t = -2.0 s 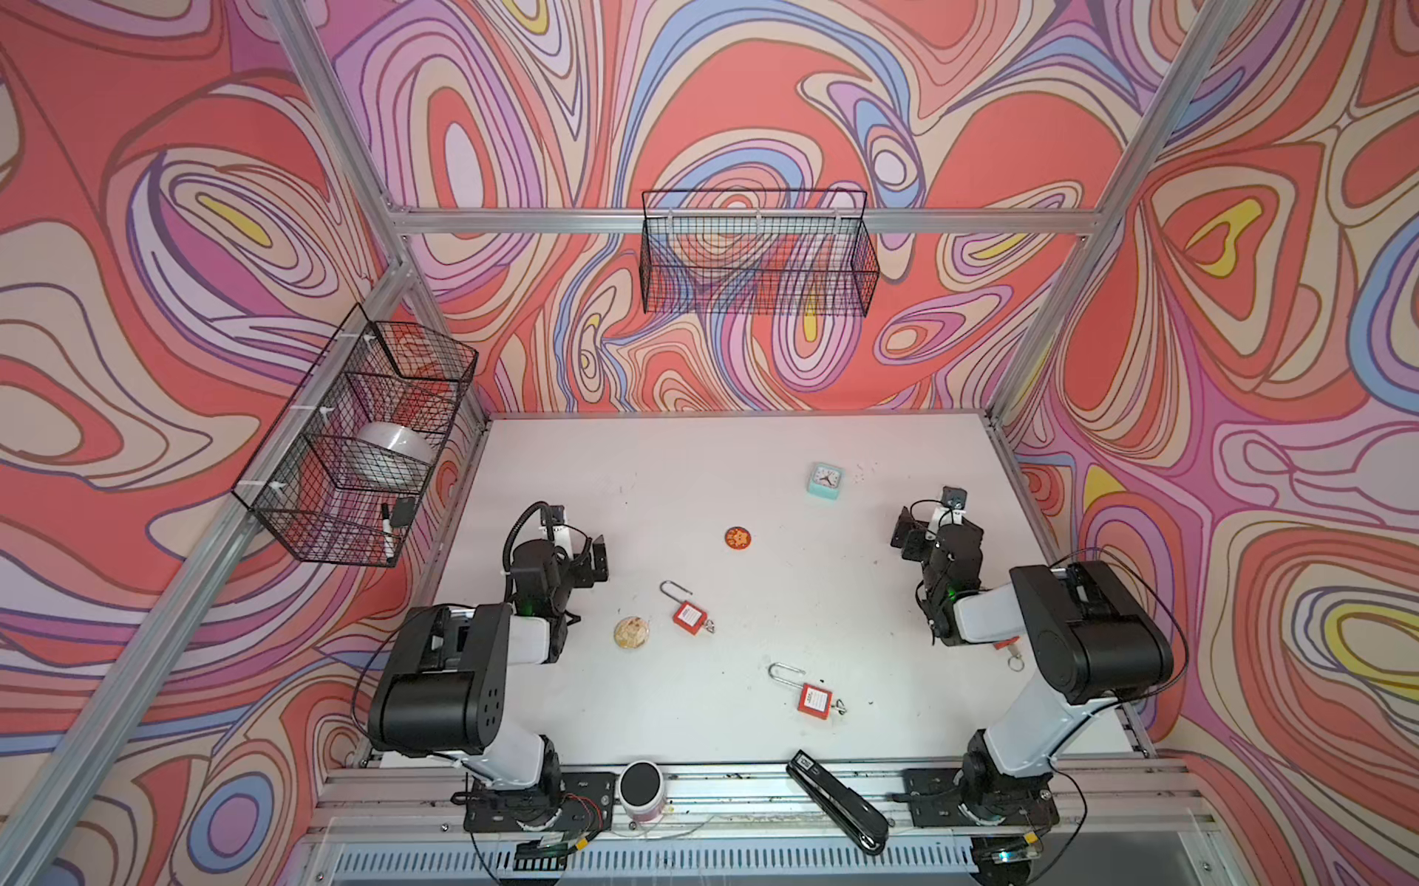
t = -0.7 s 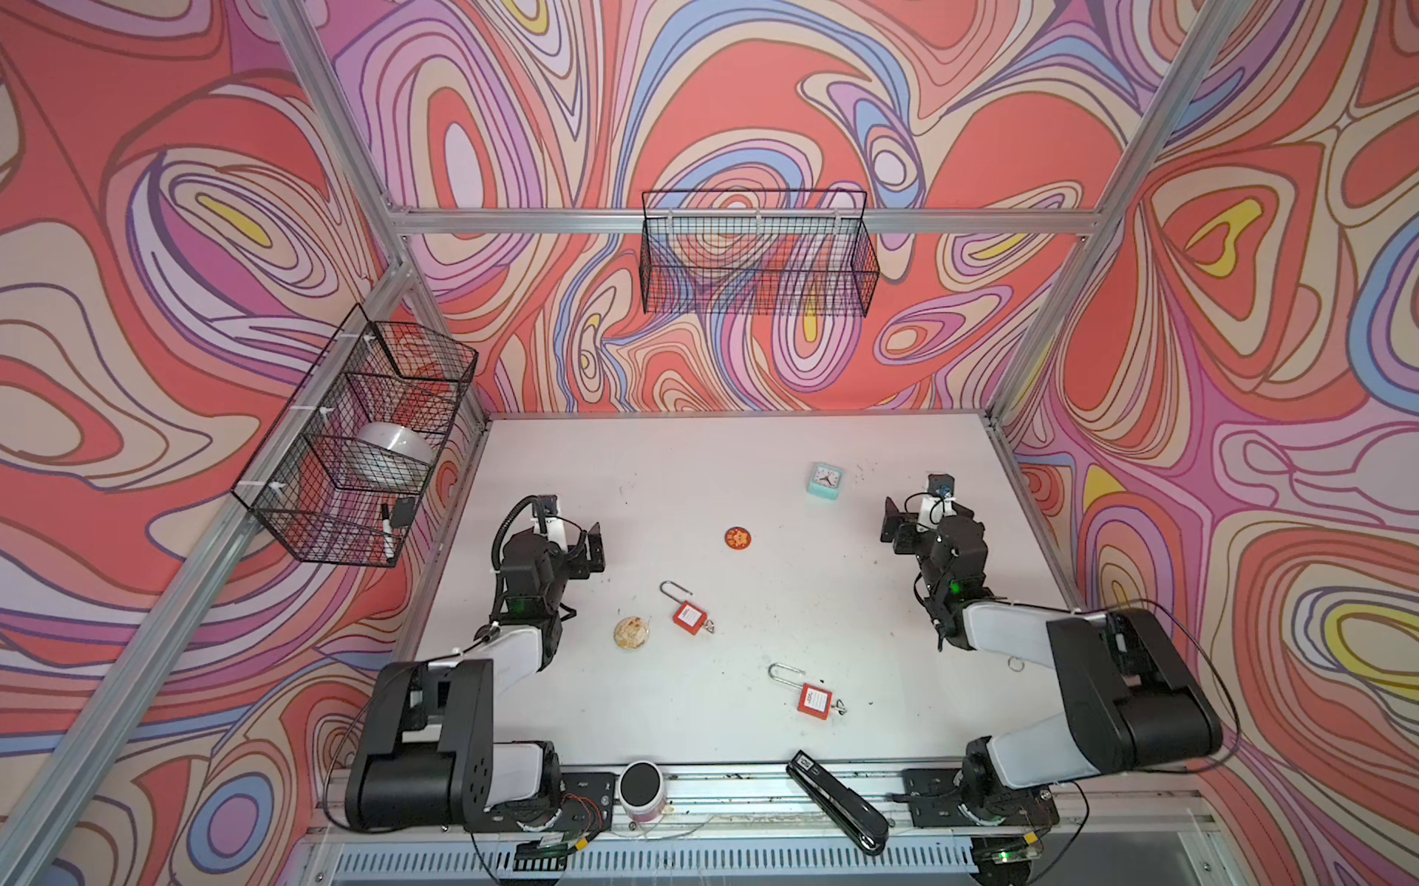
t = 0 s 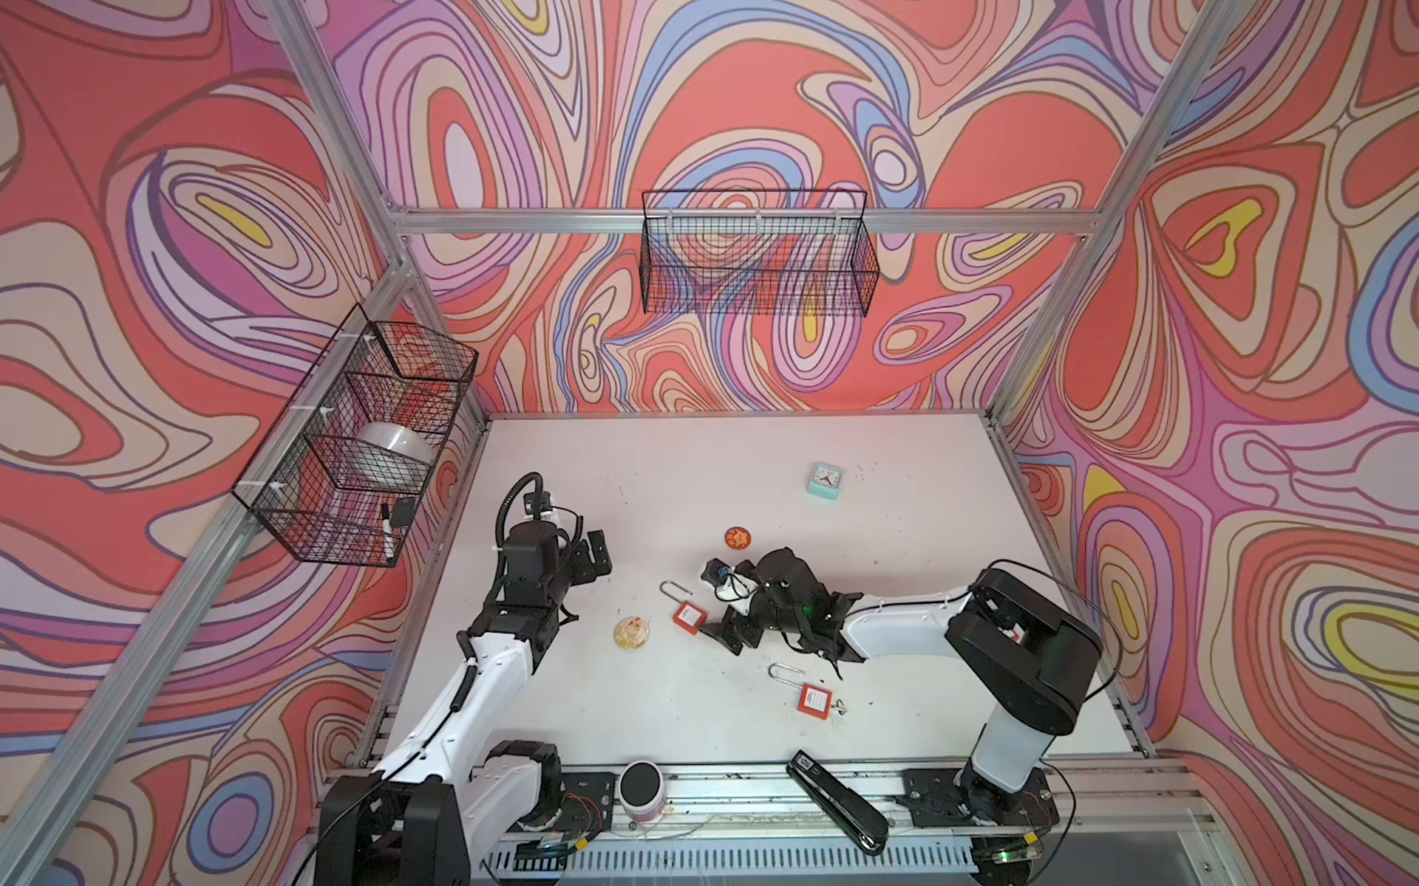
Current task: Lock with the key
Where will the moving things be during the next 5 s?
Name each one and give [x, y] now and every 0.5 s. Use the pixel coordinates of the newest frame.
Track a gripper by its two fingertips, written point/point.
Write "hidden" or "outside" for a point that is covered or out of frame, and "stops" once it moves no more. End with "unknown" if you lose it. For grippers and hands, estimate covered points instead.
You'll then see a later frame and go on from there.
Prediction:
red padlock: [685, 609] [685, 609] [687, 593] [688, 577] [689, 566] [689, 563] [689, 546] [696, 510] [712, 501] [732, 485] [734, 483]
small silver key: hidden hidden hidden hidden hidden hidden [712, 560] [722, 527] [738, 516] [758, 501] hidden
robot's left gripper: [547, 544]/[600, 533] [556, 575]/[604, 559] [588, 591]/[626, 575] [650, 573]/[670, 561] [683, 557]/[694, 549] [691, 555]/[695, 552] [689, 540]/[693, 537] [695, 504]/[698, 502] [710, 494]/[714, 493] [733, 479]/[737, 478] [735, 474]/[738, 474]
robot's right gripper: [699, 627]/[719, 581] [685, 635]/[697, 602] [686, 628]/[692, 610] [692, 586]/[702, 570] [689, 577]/[698, 561] [688, 572]/[697, 556] [701, 548]/[725, 517] [732, 507]/[759, 496] [754, 491]/[766, 495] [752, 489]/[750, 494] [751, 492]/[747, 495]

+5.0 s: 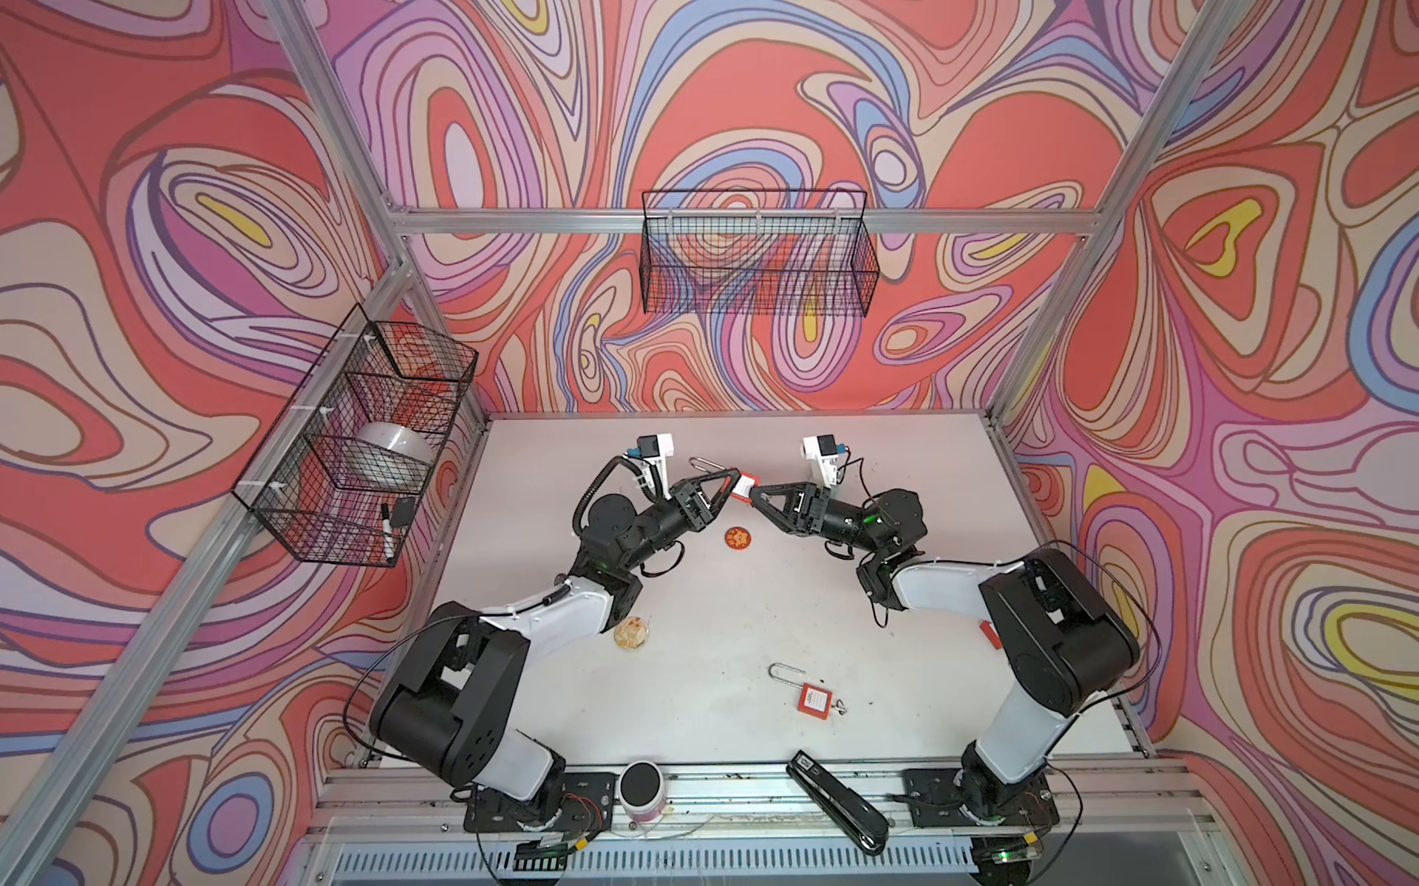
robot's left gripper: [735, 474]/[738, 474] [737, 476]/[741, 474] [714, 487]/[730, 488] [696, 471]/[711, 470] [708, 459]/[708, 459] [704, 464]/[711, 464] [709, 463]/[709, 463] [717, 469]/[717, 469] [722, 469]/[723, 469] [731, 479]/[736, 478] [738, 485]/[742, 484]

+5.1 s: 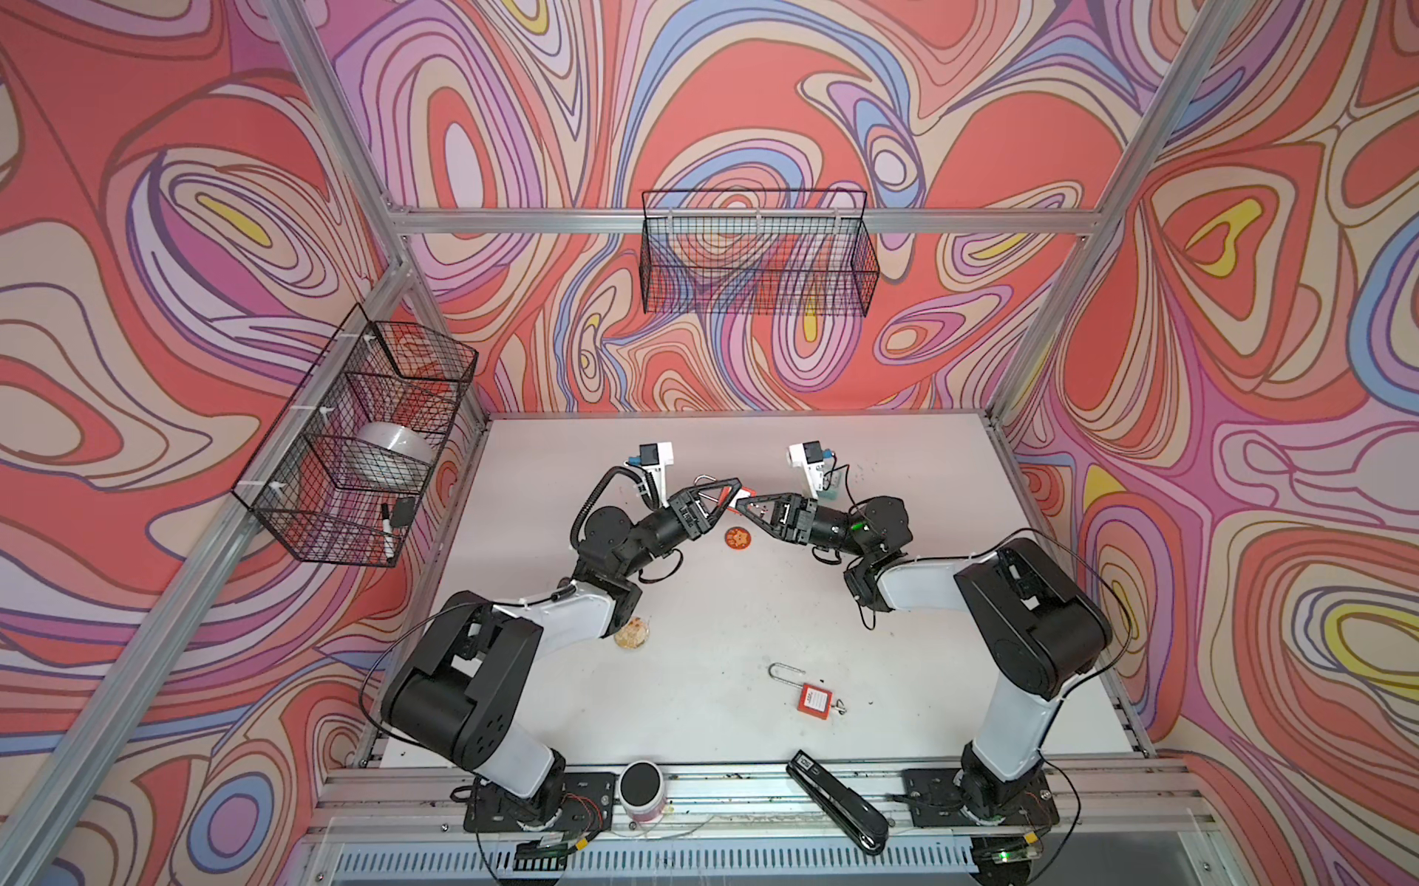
red padlock: [732, 496] [732, 497] [732, 498] [732, 498] [732, 498] [732, 498] [732, 498] [714, 494] [707, 529] [709, 569] [709, 600]
small silver key: hidden [758, 507] [757, 509] [757, 510] [758, 511] [758, 512] [758, 509] [767, 525] [783, 536] [769, 567] [772, 569]
robot's left gripper: [738, 485]/[740, 484] [738, 484]/[740, 484] [738, 484]/[740, 484] [736, 486]/[739, 485] [737, 486]/[739, 485] [737, 486]/[739, 485] [738, 486]/[739, 485] [719, 482]/[721, 481] [713, 520]/[716, 518] [716, 561]/[722, 559] [715, 598]/[722, 596]
robot's right gripper: [737, 504]/[735, 504] [758, 500]/[751, 501] [761, 505]/[755, 510] [758, 515]/[757, 518] [780, 509]/[787, 507] [771, 499]/[769, 498] [758, 509]/[758, 509] [774, 530]/[774, 530] [791, 542]/[791, 542] [777, 570]/[777, 570] [775, 573]/[775, 573]

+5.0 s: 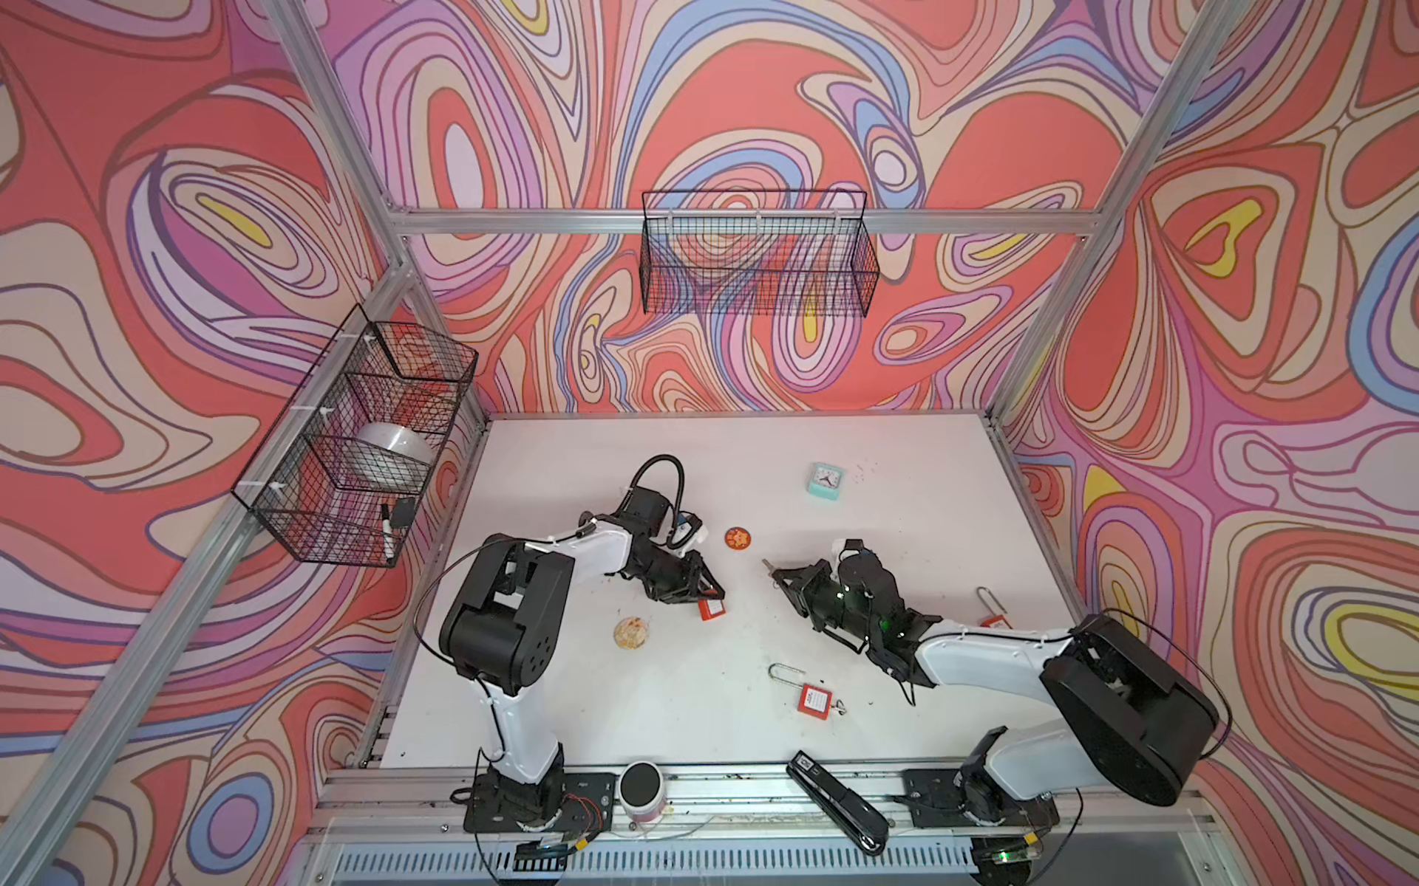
small silver key: [772, 569] [761, 579] [755, 587] [750, 598] [743, 605] stops
robot's left gripper: [715, 598]/[722, 596] [709, 600]/[723, 597] [702, 593]/[724, 587] [708, 582]/[729, 574] [700, 561]/[722, 554] [693, 569]/[716, 561] [691, 565]/[714, 558] [689, 563]/[712, 556] [687, 563]/[711, 555] [678, 573]/[703, 564] [675, 575]/[700, 566]
robot's right gripper: [775, 573]/[775, 573] [767, 584]/[767, 584] [760, 592]/[760, 592] [754, 603]/[754, 603] [747, 610]/[747, 610] [740, 609]/[741, 613] [739, 602]/[745, 619] [787, 535]/[805, 555] [805, 597]/[835, 588] [787, 665]/[818, 647] [804, 708]/[840, 691]

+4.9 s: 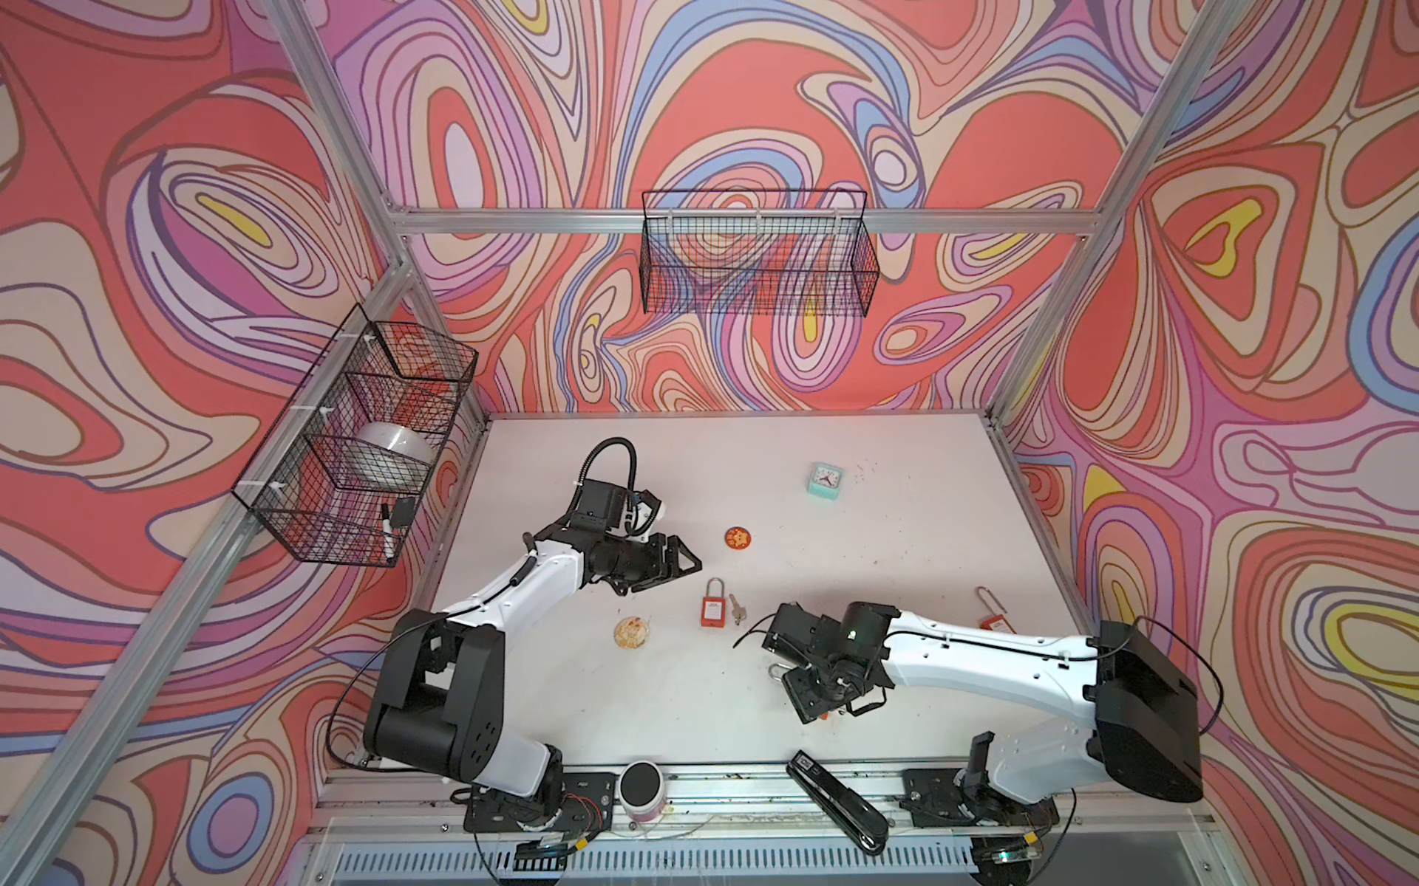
red padlock: [807, 693] hidden hidden hidden hidden [747, 556] [746, 557] [745, 558] [743, 556] [746, 524] [754, 476]
robot's left gripper: [675, 575]/[700, 566] [674, 575]/[700, 566] [673, 575]/[699, 567] [674, 576]/[699, 567] [676, 563]/[698, 550] [700, 566]/[721, 556] [720, 567]/[739, 558] [734, 562]/[746, 556] [740, 554]/[745, 552] [747, 524]/[752, 521] [754, 479]/[756, 476]
robot's right gripper: [798, 703]/[833, 685] [808, 716]/[845, 698] [806, 695]/[838, 682] [805, 692]/[824, 683] [788, 595]/[806, 587] [750, 577]/[765, 566] [741, 576]/[753, 563] [738, 574]/[749, 560] [737, 569]/[748, 554] [782, 518]/[805, 503] [797, 482]/[803, 486]

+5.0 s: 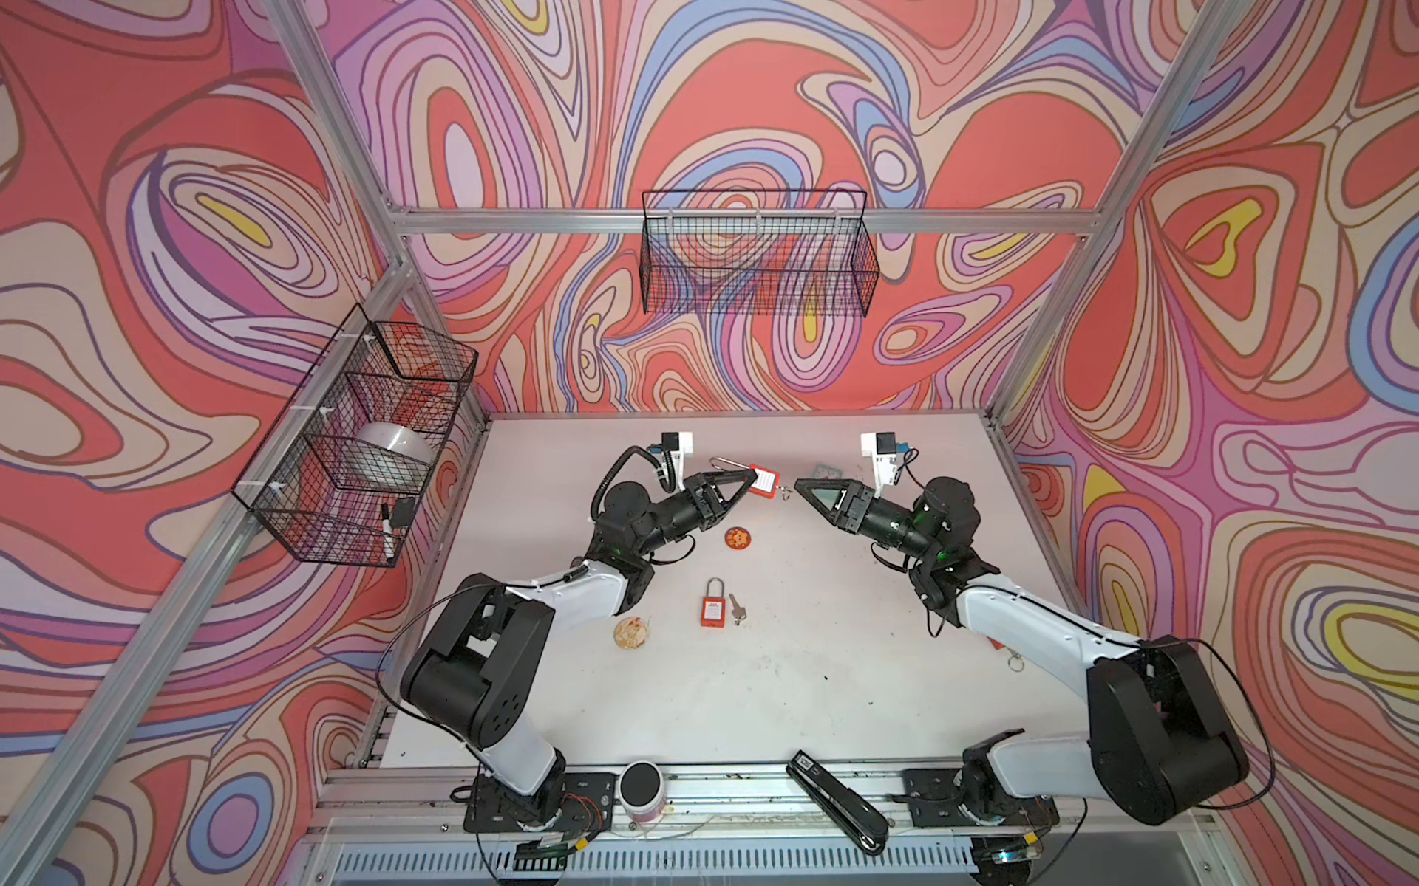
robot's left gripper: [754, 479]/[756, 476] [755, 472]/[756, 470] [752, 475]/[755, 469] [706, 472]/[709, 464] [709, 472]/[711, 468] [711, 471]/[711, 471] [718, 474]/[718, 474] [725, 480]/[727, 475] [739, 487]/[741, 483] stops
robot's right gripper: [797, 482]/[803, 486] [767, 474]/[767, 478] [761, 474]/[761, 475] [762, 474]/[762, 475] [760, 487]/[760, 488] [759, 490]/[758, 491] [752, 489]/[751, 490] [745, 495]/[744, 497] [743, 498]/[743, 500] [741, 496]/[741, 499] [764, 495]/[763, 503]

